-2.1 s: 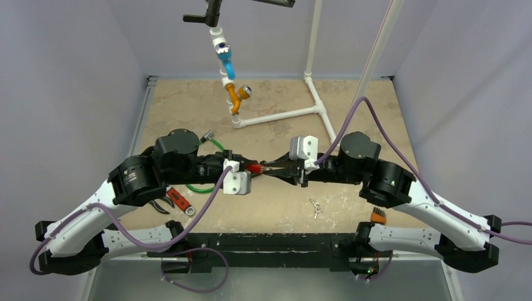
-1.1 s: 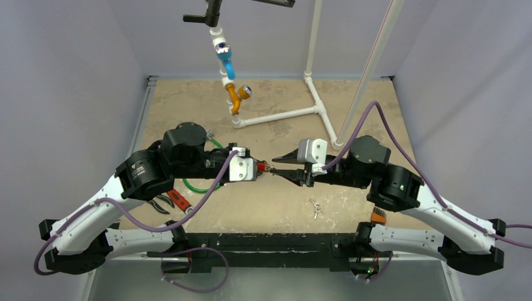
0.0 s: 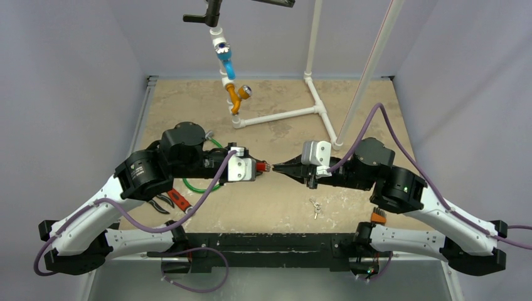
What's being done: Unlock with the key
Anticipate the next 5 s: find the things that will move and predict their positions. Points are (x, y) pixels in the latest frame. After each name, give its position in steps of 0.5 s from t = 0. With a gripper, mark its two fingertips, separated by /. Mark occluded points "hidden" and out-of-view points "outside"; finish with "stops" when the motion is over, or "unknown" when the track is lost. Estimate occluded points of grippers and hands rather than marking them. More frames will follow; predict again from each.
red cable padlock: (253, 165) (253, 165) (253, 165) (254, 164) (253, 166) (253, 165) (251, 163) (247, 161) (243, 157) (240, 153) (243, 151)
robot's left gripper: (261, 164)/(261, 171) (262, 163)/(262, 170) (262, 163)/(262, 169) (261, 160)/(261, 167) (262, 165)/(262, 171) (262, 162)/(262, 168) (259, 160)/(259, 167) (256, 161)/(255, 168) (254, 156)/(253, 162) (255, 153)/(254, 158) (257, 151)/(256, 156)
robot's right gripper: (273, 166)/(274, 164) (274, 166)/(275, 164) (275, 166)/(275, 164) (278, 166)/(278, 164) (273, 168)/(273, 166) (269, 167)/(269, 166) (266, 163)/(266, 161) (261, 167)/(262, 165) (261, 164)/(261, 163) (260, 163)/(260, 163) (265, 170)/(260, 162)

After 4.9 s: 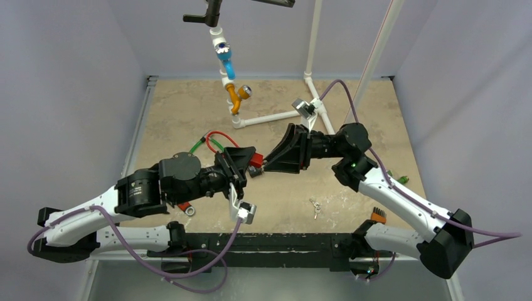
red cable padlock: (242, 151) (246, 151) (252, 155) (253, 156) (256, 159) (259, 159) (262, 162) (263, 161) (265, 157) (266, 150) (266, 128)
small padlock keys: (265, 165) (272, 163) (279, 168) (276, 161) (277, 161) (279, 159) (282, 162) (285, 161) (288, 158) (289, 155) hidden
robot's left gripper: (258, 151)/(256, 156) (262, 150)/(261, 155) (265, 151)/(265, 157) (265, 151)/(265, 158) (271, 155)/(271, 162) (270, 155)/(271, 165) (258, 149)/(258, 173) (264, 157)/(264, 163) (268, 155)/(268, 158) (261, 136)/(261, 174) (271, 153)/(270, 166)
robot's right gripper: (263, 167)/(261, 162) (272, 166)/(270, 146) (286, 163)/(293, 133) (285, 169)/(288, 135) (272, 176)/(272, 148) (269, 161)/(269, 155) (275, 163)/(276, 157) (272, 162)/(272, 156) (279, 160)/(280, 154) (275, 152)/(277, 147) (281, 130)/(284, 126)

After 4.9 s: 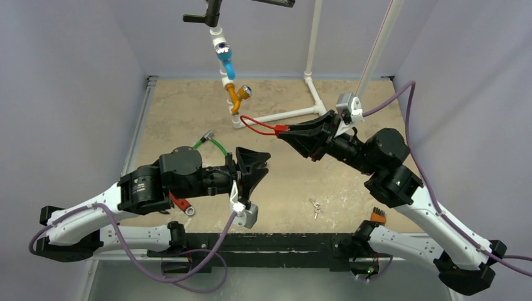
red cable padlock: (267, 127) (263, 129) (263, 126) (262, 130) (266, 133) (266, 135) (263, 137) (259, 135) (263, 135) (266, 136) (271, 126)
robot's left gripper: (270, 156)/(269, 170) (269, 133)/(271, 143) (269, 132)/(271, 141) (269, 133)/(270, 137) (271, 135)/(271, 136) (270, 142)/(270, 143) (267, 141)/(267, 142) (266, 138)/(266, 140) (267, 138)/(267, 142) (263, 164)/(260, 174) (231, 124)/(243, 144)
robot's right gripper: (281, 131)/(283, 127) (279, 132)/(281, 128) (281, 128)/(283, 124) (278, 133)/(279, 129) (284, 134)/(285, 131) (285, 145)/(286, 141) (279, 152)/(279, 148) (274, 151)/(274, 147) (274, 156)/(275, 152) (276, 154)/(277, 151) (285, 149)/(286, 144)

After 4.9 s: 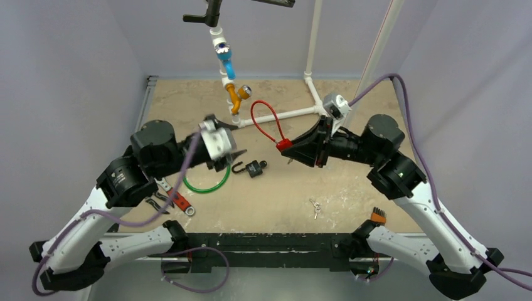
red cable padlock: (272, 128) (268, 114) (264, 108) (260, 109) (254, 113) (251, 118) (263, 130) (279, 143) (279, 150) (270, 165) (276, 164)
small padlock keys: (290, 159) (285, 147) (283, 143) (278, 142) (262, 146) hidden (283, 165) (286, 173) (289, 177) (280, 188) (283, 189)
robot's left gripper: (239, 129)/(247, 150) (244, 125)/(257, 137) (254, 120)/(263, 125) (256, 111)/(263, 117) (258, 112)/(258, 112) (255, 112)/(256, 113) (236, 113)/(251, 136) (215, 139)/(229, 168) (186, 143)/(200, 172) (188, 147)/(204, 175) (194, 150)/(209, 179)
robot's right gripper: (283, 149)/(284, 145) (280, 137)/(282, 133) (274, 130)/(275, 126) (269, 133)/(270, 129) (260, 136)/(261, 132) (247, 143)/(248, 139) (274, 152)/(276, 148) (283, 164)/(285, 161) (282, 165)/(285, 163) (272, 181)/(274, 179) (280, 183)/(284, 183)

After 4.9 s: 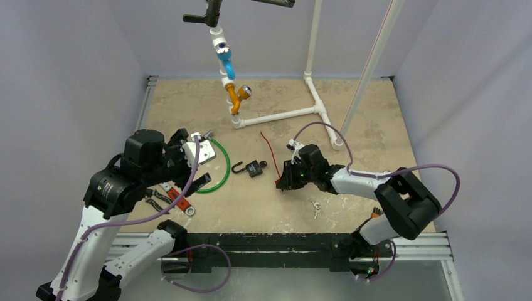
red cable padlock: (274, 165) (281, 163) (285, 161) stops
silver keys on a ring: (316, 208) (316, 208) (316, 208) (316, 208) (315, 210) (312, 210) (305, 200) (279, 183) (262, 179) (255, 181) (252, 182)
robot's left gripper: (193, 149)/(208, 178) (194, 147)/(209, 174) (196, 144)/(211, 170) (196, 150)/(210, 176) (197, 151)/(211, 176) (198, 152)/(212, 177) (200, 155)/(214, 181) (215, 164)/(220, 196) (248, 160)/(250, 194) (256, 157)/(257, 184) (257, 165)/(257, 187)
robot's right gripper: (278, 185)/(281, 184) (277, 180)/(296, 177) (294, 174)/(317, 175) (310, 202)/(326, 205) (310, 207)/(317, 208) (310, 205)/(312, 205) (304, 194)/(306, 194) (287, 183)/(288, 182) (260, 172)/(261, 172) (258, 176)/(258, 175) (255, 176)/(255, 175)

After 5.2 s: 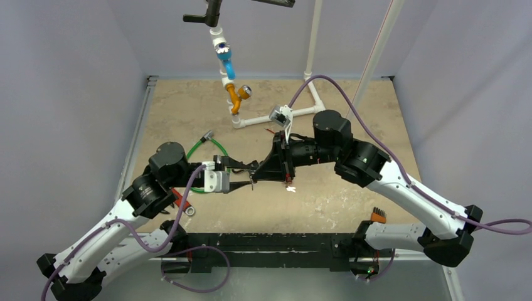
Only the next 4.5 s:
silver keys on a ring: (251, 181) (252, 182) (252, 179) (252, 177) (251, 177) (249, 181) (252, 179) (256, 178) (258, 179) (267, 177)
robot's left gripper: (257, 169)/(257, 180) (256, 175)/(256, 177) (252, 174)/(252, 176) (250, 174)/(250, 175) (243, 171)/(242, 172) (244, 176)/(244, 176) (250, 167)/(249, 167) (252, 163)/(252, 163) (254, 159)/(250, 160) (202, 113)/(214, 141)
robot's right gripper: (253, 176)/(253, 175) (253, 176)/(253, 175) (259, 180)/(259, 179) (261, 183)/(266, 173) (266, 169)/(274, 155) (254, 162)/(257, 156) (255, 169)/(254, 165) (253, 170)/(253, 168) (254, 170)/(254, 169) (264, 169)/(264, 169)

